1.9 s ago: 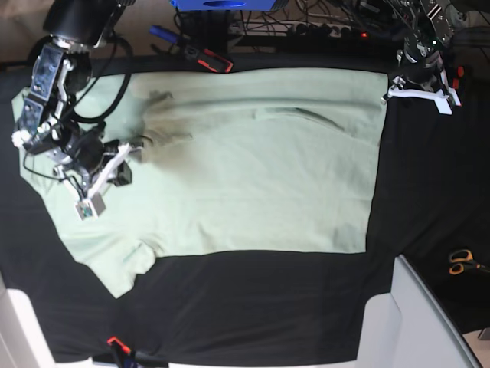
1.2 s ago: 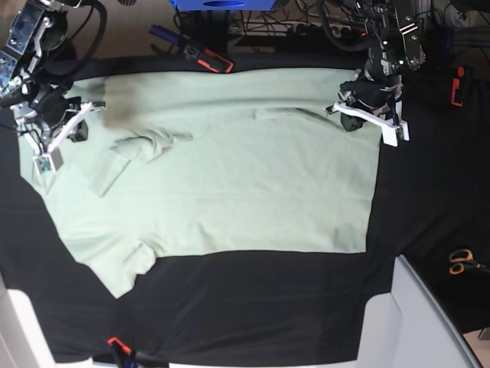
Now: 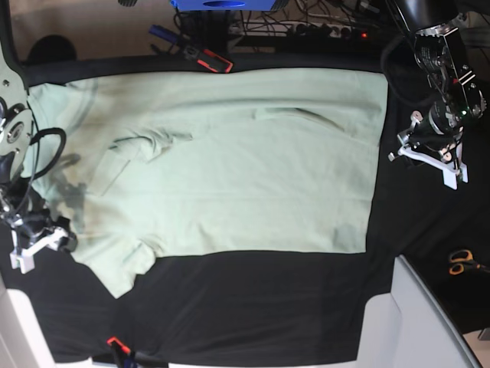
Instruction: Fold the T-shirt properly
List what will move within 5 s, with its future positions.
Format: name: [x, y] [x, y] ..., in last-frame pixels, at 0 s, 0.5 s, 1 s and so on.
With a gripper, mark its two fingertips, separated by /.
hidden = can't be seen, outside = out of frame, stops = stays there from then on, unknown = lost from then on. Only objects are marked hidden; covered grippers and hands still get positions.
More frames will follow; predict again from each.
robot's left gripper: [414, 154]/[401, 160] [418, 151]/[405, 156] [417, 143]/[404, 149] [417, 143]/[404, 149] [419, 138]/[406, 143] [420, 175]/[390, 195] [380, 213]/[349, 232] [387, 213]/[355, 230] [359, 219]/[346, 225] [352, 216]/[350, 217] [358, 202]/[357, 202]
robot's right gripper: [75, 245]/[61, 239] [84, 228]/[57, 222] [86, 226]/[65, 222] [66, 220]/[41, 213] [77, 218]/[64, 216] [72, 215]/[71, 215] stops

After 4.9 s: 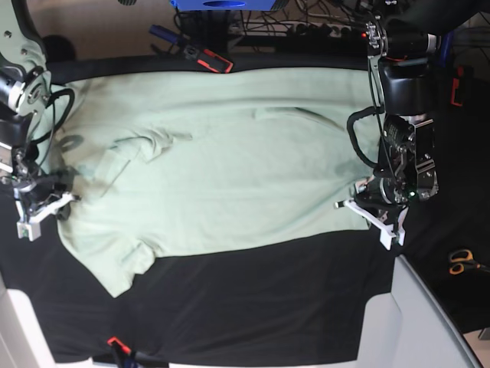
pale green T-shirt: [197, 163] [194, 159] [192, 153] [190, 150] stops
robot's left gripper: [357, 200]/[356, 201] [362, 199]/[360, 199] [362, 174]/[361, 174] [370, 172]/[361, 172] [402, 170]/[386, 174] [380, 182]/[365, 188] [374, 186]/[360, 194] [367, 191]/[366, 191] [367, 186]/[367, 187] stops
robot's right gripper: [69, 214]/[68, 214] [59, 215]/[58, 215] [59, 195]/[58, 195] [61, 195]/[56, 194] [60, 204]/[42, 202] [65, 206]/[47, 205] [64, 207]/[46, 205] [64, 207]/[46, 205] [60, 256]/[37, 247] [81, 234]/[56, 226] [71, 230]/[70, 229]

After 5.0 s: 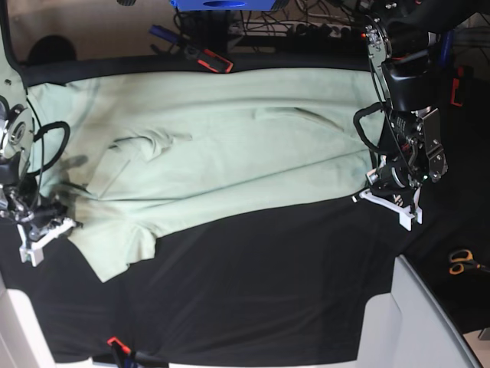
pale green T-shirt: [189, 149] [188, 150] [187, 151] [187, 151] [187, 151] [187, 151] [187, 151] [188, 152] [191, 155] [192, 158] [193, 159]
robot's left gripper: [368, 185]/[367, 186] [367, 188]/[366, 189] [373, 210]/[372, 210] [372, 195]/[371, 196] [375, 193]/[355, 201] [363, 189]/[343, 199] [355, 192]/[354, 192] [355, 198]/[353, 198] [365, 219]/[364, 220] [374, 232]/[373, 233] [384, 226]/[383, 227]
robot's right gripper: [71, 230]/[70, 229] [60, 246]/[59, 245] [55, 244]/[54, 244] [60, 242]/[59, 242] [60, 239]/[60, 239] [61, 233]/[60, 233] [61, 233]/[60, 233] [61, 233]/[60, 232] [57, 242]/[56, 242] [57, 242]/[56, 242] [47, 245]/[46, 245]

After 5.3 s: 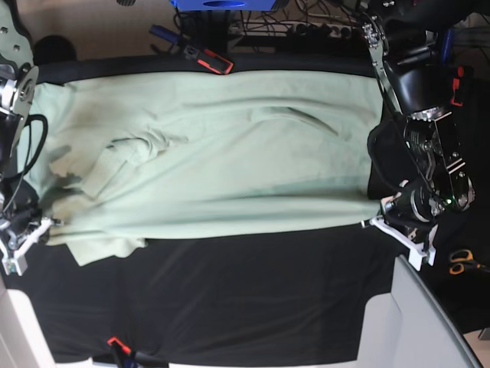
pale green T-shirt: [193, 156] [189, 145] [188, 138] [189, 135] stops
robot's left gripper: [381, 217]/[379, 217] [373, 190]/[372, 190] [375, 184]/[373, 184] [374, 178]/[372, 178] [372, 170]/[371, 170] [367, 165]/[365, 165] [362, 158]/[361, 157] [364, 143]/[363, 142] [370, 142]/[369, 141] [369, 136]/[368, 135] [372, 142]/[370, 140]
robot's right gripper: [47, 235]/[46, 235] [48, 208]/[47, 208] [37, 193]/[36, 193] [43, 177]/[42, 177] [44, 167]/[43, 167] [50, 165]/[49, 165] [54, 164]/[53, 164] [54, 164]/[53, 164] [56, 163]/[55, 164] stops

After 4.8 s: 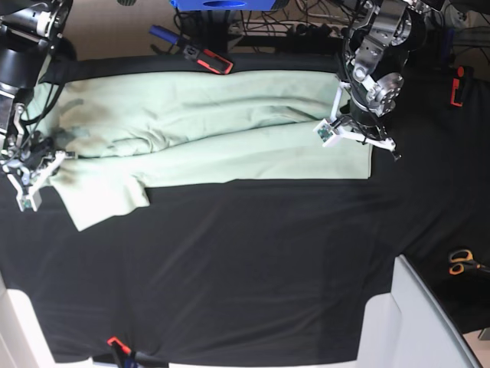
robot's left gripper: [367, 137]/[366, 135] [366, 149]/[354, 129] [359, 146]/[355, 141] [408, 116]/[408, 115] [405, 107]/[404, 107] [403, 103]/[402, 102] [416, 101]/[415, 101] [416, 102]/[415, 101] [415, 96]/[414, 95] [403, 89]/[403, 89] [403, 89]/[402, 89]
robot's right gripper: [59, 164]/[58, 164] [59, 164]/[58, 164] [59, 164]/[58, 164] [44, 166]/[30, 166] [80, 211]/[60, 212] [82, 210]/[60, 209] [79, 210]/[78, 210] [70, 199]/[70, 199] [77, 169]/[77, 169] [93, 141]/[93, 141] [101, 111]/[101, 112]

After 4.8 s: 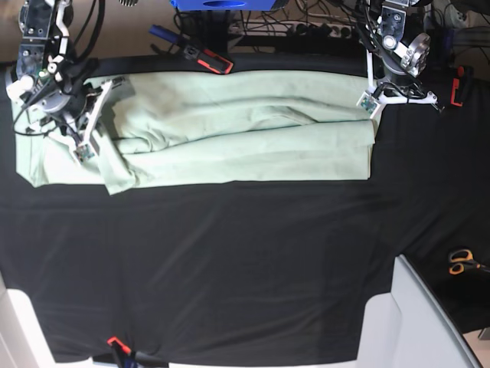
robot's left gripper: [403, 88]/[402, 88] [407, 91]/[406, 90] [408, 91]/[407, 90] [408, 91]/[407, 90] [408, 91]/[407, 90] [407, 91]/[407, 90] [419, 89]/[418, 89] [419, 86]/[418, 86] [418, 86]/[418, 86] [418, 86]/[418, 85] [409, 82]/[408, 82]
robot's right gripper: [97, 120]/[97, 120] [105, 109]/[104, 109] [116, 107]/[116, 107] [126, 98]/[126, 98] [118, 111]/[94, 121] [67, 153]/[43, 156] [59, 169]/[36, 170] [50, 164]/[44, 164] [43, 170]/[42, 170] [43, 175]/[38, 175] [16, 188]/outside

